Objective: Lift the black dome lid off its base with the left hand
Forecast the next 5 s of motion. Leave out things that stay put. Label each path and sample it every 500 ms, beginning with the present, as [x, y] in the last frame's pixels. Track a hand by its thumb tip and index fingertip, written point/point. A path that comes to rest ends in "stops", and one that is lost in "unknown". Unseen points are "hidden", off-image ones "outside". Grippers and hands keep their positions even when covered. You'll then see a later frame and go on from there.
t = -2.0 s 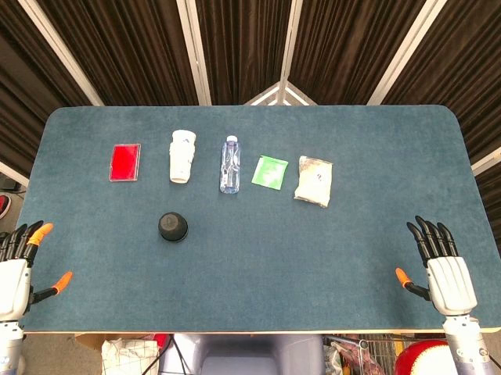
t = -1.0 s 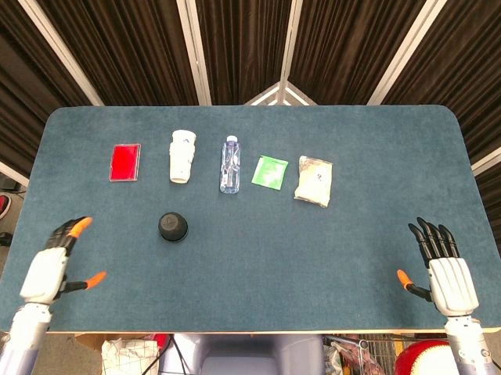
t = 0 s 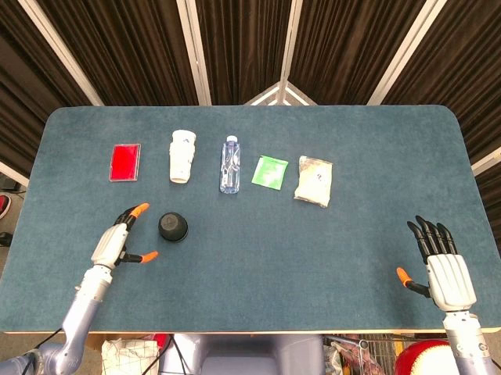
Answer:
black dome lid: [172, 227] [172, 227] [172, 227] [174, 226] [174, 225] [173, 226] [170, 224] [171, 219] [179, 216] [168, 217] [156, 203]
round black base with dice: [174, 228] [174, 228] [174, 228] [175, 228] [175, 227] [174, 228] [171, 225] [173, 221] [181, 217] [171, 218] [159, 204]
left robot hand: [157, 253]/[148, 205] [167, 251]/[159, 203] [171, 250]/[164, 204] [179, 251]/[172, 205] [178, 244]/[172, 203] [176, 243]/[169, 203] [173, 241]/[166, 202] [175, 238]/[168, 198] [183, 237]/[178, 193] [173, 239]/[168, 192] [163, 225]/[156, 177]

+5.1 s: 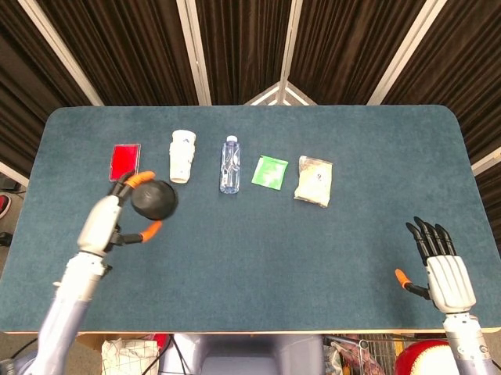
black dome lid: [153, 200] [128, 215] [146, 204] [122, 215] [147, 218] [154, 221] [162, 226] stops
round black base with dice: [157, 201] [129, 216] [150, 205] [125, 216] [148, 219] [156, 222] [163, 229] stops
left robot hand: [160, 223]/[153, 174] [132, 234]/[127, 196] [154, 228]/[148, 179] [129, 235]/[123, 195] [151, 236]/[146, 201] [159, 238]/[153, 204] [164, 243]/[161, 210] [165, 247]/[161, 211] [164, 251]/[158, 209] [161, 245]/[152, 202] [172, 242]/[164, 199]

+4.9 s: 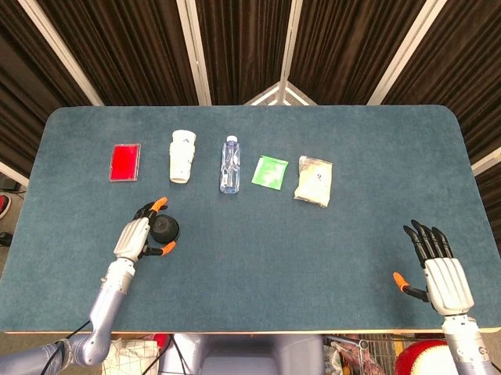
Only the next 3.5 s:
black dome lid: [164, 229] [164, 229] [166, 228] [168, 226] [190, 225] [207, 226] stops
left robot hand: [174, 242]/[166, 199] [167, 241]/[159, 199] [165, 239]/[158, 200] [166, 237]/[161, 201] [187, 237]/[184, 203] [204, 241]/[204, 205] [197, 254]/[194, 207] [164, 251]/[157, 198]

